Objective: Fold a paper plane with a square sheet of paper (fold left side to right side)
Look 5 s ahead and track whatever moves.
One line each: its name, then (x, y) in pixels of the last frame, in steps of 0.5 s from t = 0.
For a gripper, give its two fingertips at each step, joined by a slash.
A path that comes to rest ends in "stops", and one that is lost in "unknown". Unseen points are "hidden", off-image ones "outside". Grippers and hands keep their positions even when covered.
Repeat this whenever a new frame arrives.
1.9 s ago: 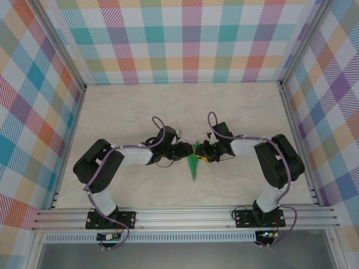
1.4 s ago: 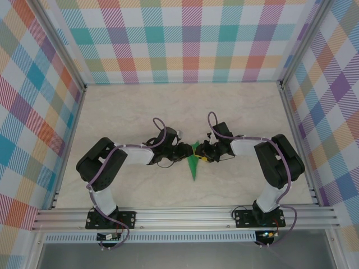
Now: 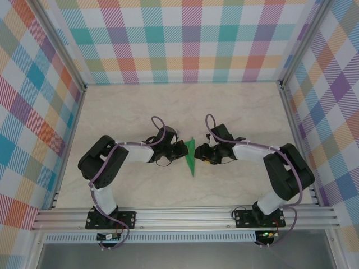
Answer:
robot's right gripper: (195, 157)/(202, 160) (192, 172)/(198, 172) (194, 173)/(199, 173) (193, 166)/(198, 166) (193, 168)/(197, 167) (194, 170)/(196, 169) (194, 170)/(197, 169) (196, 170)/(197, 170) (196, 172)/(198, 171) stops

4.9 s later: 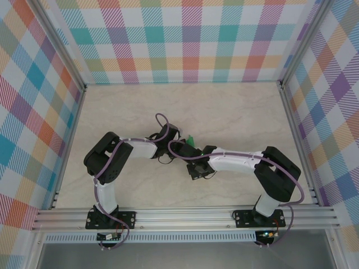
robot's left gripper: (189, 151)/(189, 151) (189, 151)/(189, 151) (188, 151)/(188, 151) (188, 150)/(188, 150) (187, 150)/(187, 150) (187, 150)/(187, 150) (187, 150)/(187, 150) (187, 150)/(187, 150) (187, 150)/(187, 150) (185, 150)/(185, 150) (183, 138)/(184, 138)
robot's right gripper: (197, 173)/(199, 172) (198, 174)/(198, 173) (198, 170)/(206, 169) (194, 159)/(197, 160) (189, 162)/(192, 164) (190, 163)/(193, 165) (191, 164)/(193, 165) stops

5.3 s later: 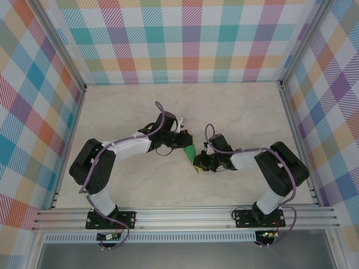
robot's left gripper: (193, 142)/(193, 142) (196, 150)/(196, 150) (196, 150)/(196, 150) (196, 148)/(196, 148) (190, 132)/(190, 132) (185, 121)/(185, 121) (195, 139)/(195, 139) (195, 148)/(195, 148) stops

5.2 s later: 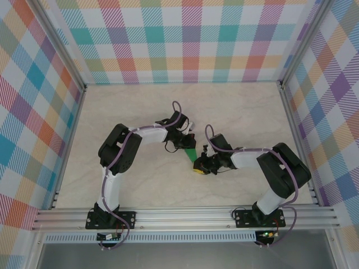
robot's left gripper: (195, 147)/(195, 147) (194, 147)/(194, 147) (194, 146)/(194, 146) (194, 146)/(194, 146) (194, 146)/(194, 146) (194, 146)/(194, 146) (197, 138)/(199, 138) (164, 127)/(172, 125) (146, 141)/(155, 138) (144, 138)/(154, 136) (144, 138)/(155, 136)
robot's right gripper: (193, 169)/(194, 170) (193, 170)/(194, 171) (199, 176)/(201, 177) (193, 163)/(195, 164) (192, 163)/(194, 164) (196, 170)/(197, 171) (203, 167)/(208, 169) (198, 155)/(209, 155) (194, 148)/(195, 147) (201, 145)/(201, 145) (210, 141)/(218, 142)

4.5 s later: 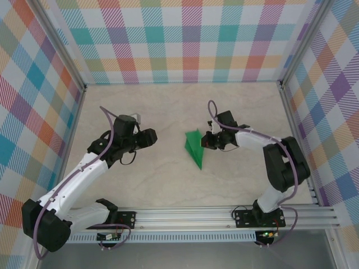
green paper plane: (195, 147) (197, 149) (199, 152) (201, 154) (199, 139) (196, 124) stops
robot's left gripper: (144, 138)/(154, 136) (144, 138)/(155, 136) (138, 138)/(155, 135) (137, 139)/(154, 136) (130, 142)/(149, 139) (129, 146)/(148, 143) (129, 146)/(149, 143) (129, 146)/(149, 143) (102, 137)/(123, 129) (92, 145)/(112, 137) (107, 138)/(126, 133)
robot's right gripper: (201, 145)/(201, 145) (210, 141)/(218, 142) (199, 160)/(208, 160) (199, 161)/(201, 161) (194, 129)/(194, 129) (194, 127)/(195, 127) (193, 131)/(198, 130) (195, 122)/(205, 120) (227, 137)/(250, 136) (241, 145)/(261, 147) (235, 130)/(255, 130)

